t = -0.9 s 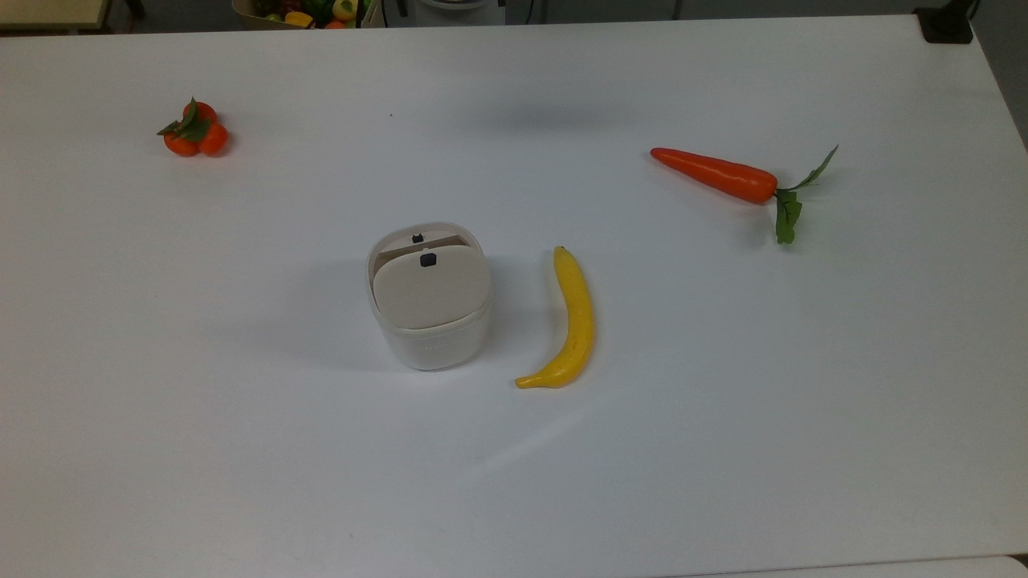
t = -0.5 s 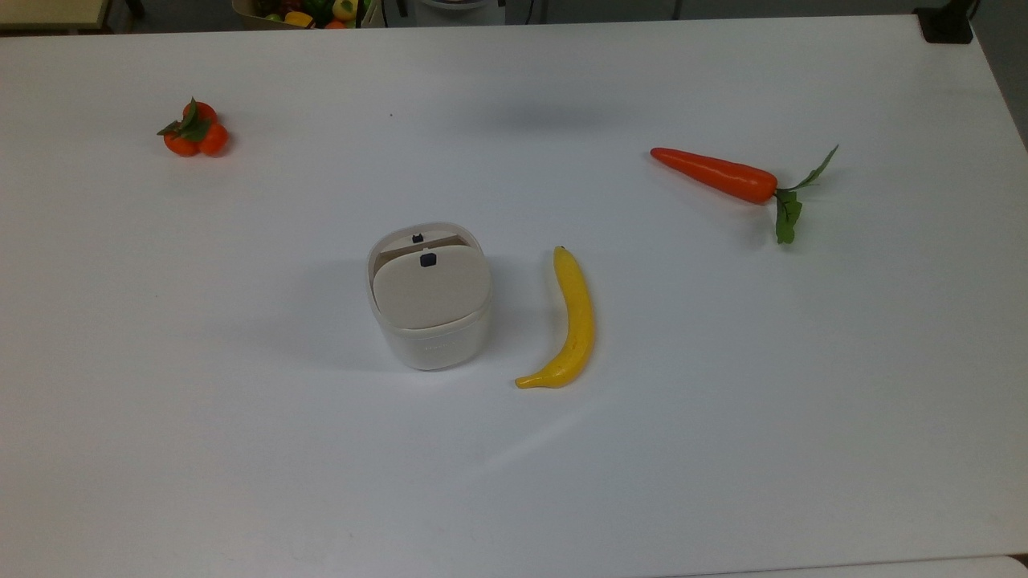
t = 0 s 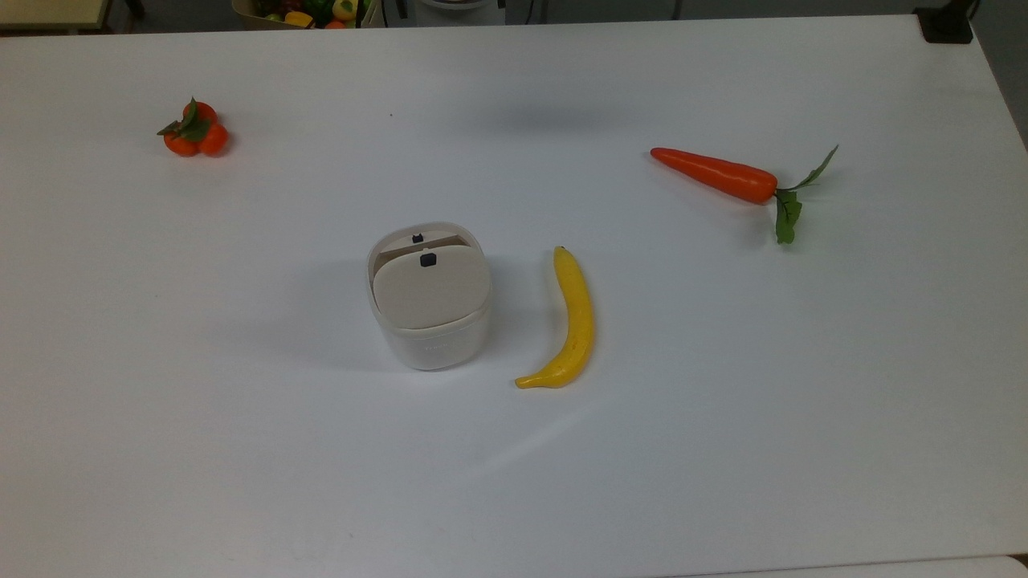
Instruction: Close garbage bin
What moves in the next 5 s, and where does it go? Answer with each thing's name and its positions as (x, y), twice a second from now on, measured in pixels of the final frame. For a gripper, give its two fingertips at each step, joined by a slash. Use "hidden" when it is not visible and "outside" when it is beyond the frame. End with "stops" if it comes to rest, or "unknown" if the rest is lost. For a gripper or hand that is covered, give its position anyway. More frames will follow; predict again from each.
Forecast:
gripper: (408, 12)/(498, 3) (425, 19)/(484, 12) (450, 21)/(451, 21) (447, 51)/(448, 51) (435, 121)/(436, 121) (414, 187)/(415, 187) (407, 252)/(408, 252) (410, 275)/(411, 275) (412, 263)/(413, 263) (408, 239)/(409, 239) (407, 238)/(408, 238)

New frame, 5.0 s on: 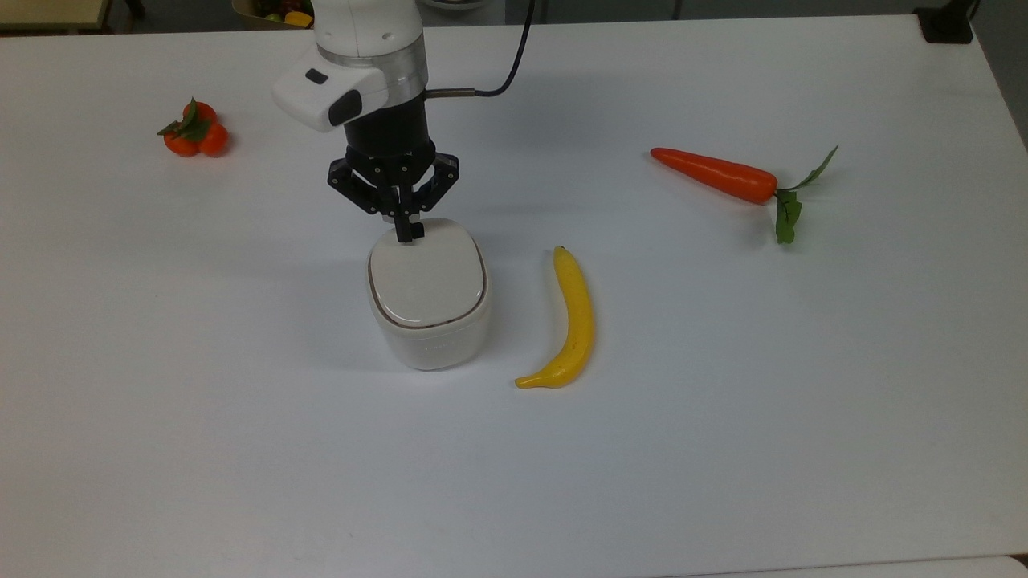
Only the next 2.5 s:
gripper: (406, 239)/(408, 239) (407, 244)/(408, 244) (406, 244)/(407, 244) (396, 191)/(413, 190) (355, 91)/(441, 90) (367, 18)/(456, 16)

